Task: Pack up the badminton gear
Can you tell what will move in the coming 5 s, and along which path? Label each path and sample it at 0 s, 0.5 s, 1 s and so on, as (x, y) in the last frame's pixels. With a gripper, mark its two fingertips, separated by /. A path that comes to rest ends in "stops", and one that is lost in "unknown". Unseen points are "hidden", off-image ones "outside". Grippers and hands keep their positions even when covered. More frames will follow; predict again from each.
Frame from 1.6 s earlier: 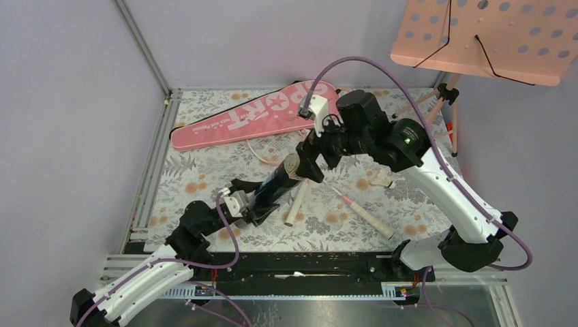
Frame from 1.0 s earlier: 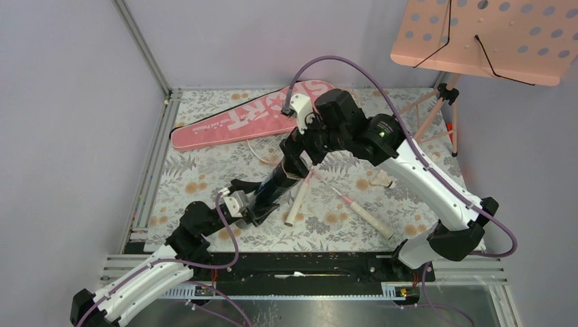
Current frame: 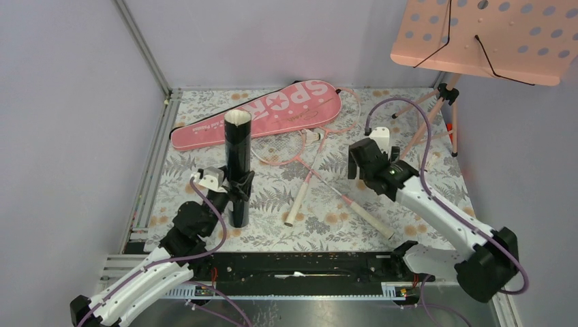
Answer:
black shuttlecock tube: (238, 168) (239, 168) (241, 169) (250, 172) (268, 185) (271, 188) (271, 189) (272, 189) (272, 189) (272, 189) (266, 185)
white shuttlecock: hidden hidden (383, 182) (358, 157) (312, 141) (312, 146) (303, 160) (297, 161) (296, 162) hidden hidden
robot's left gripper: (234, 164)/(252, 170) (234, 164)/(253, 171) (236, 165)/(255, 172) (245, 166)/(263, 176) (266, 180)/(277, 198) stops
robot's right gripper: (358, 168)/(386, 169) (372, 166)/(388, 167) (385, 172)/(385, 172) (361, 150)/(361, 150) (319, 134)/(319, 134) (317, 137)/(317, 137) (306, 153)/(306, 153) (298, 158)/(306, 151) (307, 156)/(327, 137) (290, 167)/(309, 149) (287, 161)/(307, 141)

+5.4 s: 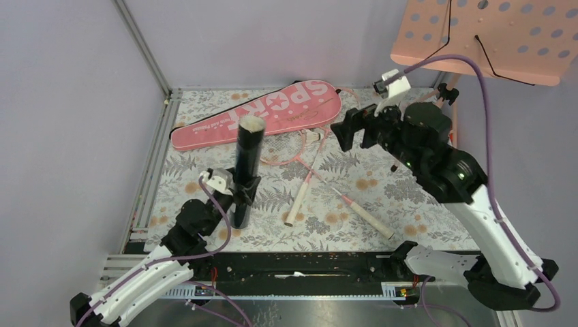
black shuttlecock tube: (247, 171) (230, 165) (227, 163) (227, 163) (227, 163) (239, 167) (255, 174) (265, 181) (270, 186) stops
white shuttlecock: (313, 136) (313, 136) (313, 136) (313, 136) (313, 136) (313, 133) (312, 129) (308, 145) (302, 158) (295, 162) (294, 163)
robot's left gripper: (241, 166)/(259, 175) (219, 161)/(239, 162) (220, 163)/(240, 163) (220, 161)/(240, 162) (220, 161)/(240, 162) (225, 160)/(245, 163) (247, 165)/(265, 176) (265, 177)/(278, 194) (267, 182)/(278, 201) stops
robot's right gripper: (330, 124)/(359, 111) (300, 127)/(323, 118) (304, 132)/(318, 121) (309, 131)/(316, 126) (313, 131)/(314, 130) (324, 129)/(324, 129) (328, 113)/(328, 113) (311, 146)/(311, 146) (312, 152)/(312, 152) (295, 156)/(297, 153) (299, 161)/(314, 142)

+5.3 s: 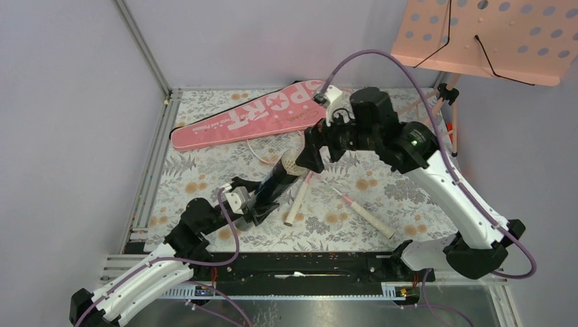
black shuttlecock tube: (271, 189) (271, 189) (262, 182) (233, 165) (234, 166) (236, 167) (239, 168) (252, 175) (270, 186) stops
clear plastic tube lid: (315, 225) (315, 225) (315, 225) (315, 225) (315, 225) (315, 225) (316, 223) (320, 199) (313, 155) (299, 153) (293, 156)
robot's left gripper: (269, 184)/(279, 202) (269, 185)/(279, 204) (260, 176)/(274, 192) (227, 163)/(247, 168) (229, 163)/(248, 168) (231, 164)/(250, 169) (233, 164)/(252, 170) (250, 170)/(266, 181) (267, 181)/(278, 199) stops
robot's right gripper: (296, 162)/(314, 143) (286, 173)/(304, 154) (318, 152)/(343, 133) (325, 203)/(349, 199) (316, 220)/(332, 216) (321, 223)/(329, 221) (324, 220)/(324, 220) (324, 200)/(324, 200) (315, 156)/(315, 156) (295, 162)/(295, 162) (291, 165)/(291, 165)

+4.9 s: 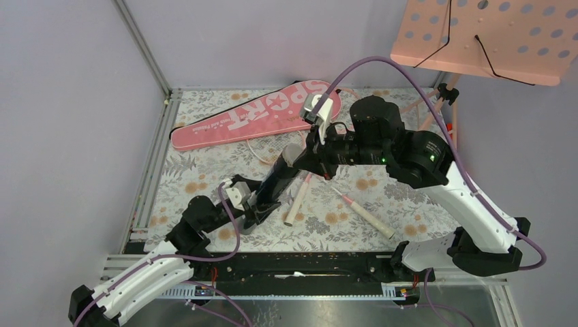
black shuttlecock tube: (273, 187) (272, 188) (271, 188) (271, 188) (270, 188) (270, 188) (270, 190) (268, 191) (265, 194) stops
robot's right gripper: (293, 163)/(293, 163) (290, 165)/(290, 165) (289, 164)/(289, 164) (286, 167)/(288, 162) (282, 172)/(290, 153) (277, 177)/(288, 153) (272, 179)/(285, 153) (268, 178)/(280, 152) (274, 179)/(291, 155) (278, 181)/(295, 160) (280, 180)/(298, 160)

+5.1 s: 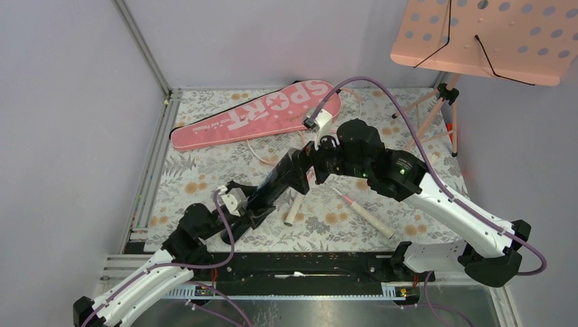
black shuttlecock tube: (263, 195) (261, 199) (246, 177) (230, 163) (214, 178) (196, 187) (182, 191) (191, 191) hidden hidden hidden
clear plastic tube lid: (297, 155) hidden (260, 112) (251, 113) (233, 131) (206, 143) (187, 145) (195, 145) hidden hidden hidden
pink racket bag: (264, 116) (264, 116) (264, 116) (264, 116) (264, 116) (264, 116) (264, 116) (264, 116) (264, 116) (265, 113) (271, 102)
robot's left gripper: (264, 187)/(275, 205) (264, 189)/(275, 206) (248, 167)/(265, 177) (223, 158)/(241, 166) (199, 174)/(214, 181) (190, 179)/(207, 188) (193, 154)/(221, 157) (247, 115)/(261, 137) (221, 129)/(228, 151) (228, 132)/(228, 133) (237, 109)/(237, 110)
robot's right gripper: (281, 179)/(300, 160) (281, 173)/(301, 157) (305, 153)/(327, 130) (325, 174)/(349, 158) (334, 165)/(360, 153) (338, 161)/(365, 152) (338, 161)/(366, 153) (336, 161)/(363, 154) (334, 162)/(360, 157) (338, 158)/(364, 155) (339, 161)/(365, 158)

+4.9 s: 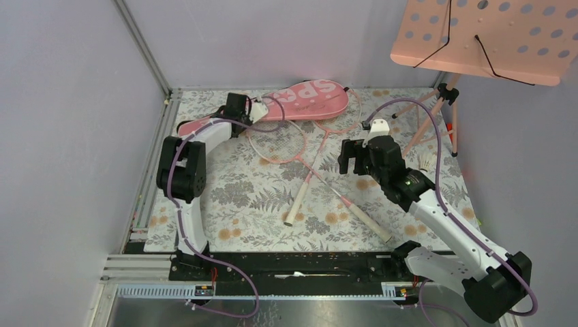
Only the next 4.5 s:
pink racket bag: (270, 107) (275, 85) (281, 133) (279, 147) (284, 169) (277, 174) (277, 175) (276, 172) (288, 168) (307, 163)
robot's left gripper: (234, 125)/(234, 126) (246, 85)/(247, 85) (264, 145)/(265, 144) (270, 132)/(270, 132) (267, 189)/(268, 189) (258, 203)/(258, 202) (261, 201)/(262, 200) (262, 201)/(263, 201) (250, 190)/(270, 183) (278, 193)/(299, 195)
robot's right gripper: (339, 158)/(365, 155) (334, 167)/(358, 163) (328, 169)/(351, 167) (321, 167)/(340, 169) (310, 170)/(327, 176) (297, 178)/(314, 184) (285, 175)/(302, 180) (287, 174)/(288, 174) (300, 165)/(300, 165) (307, 166)/(307, 166)

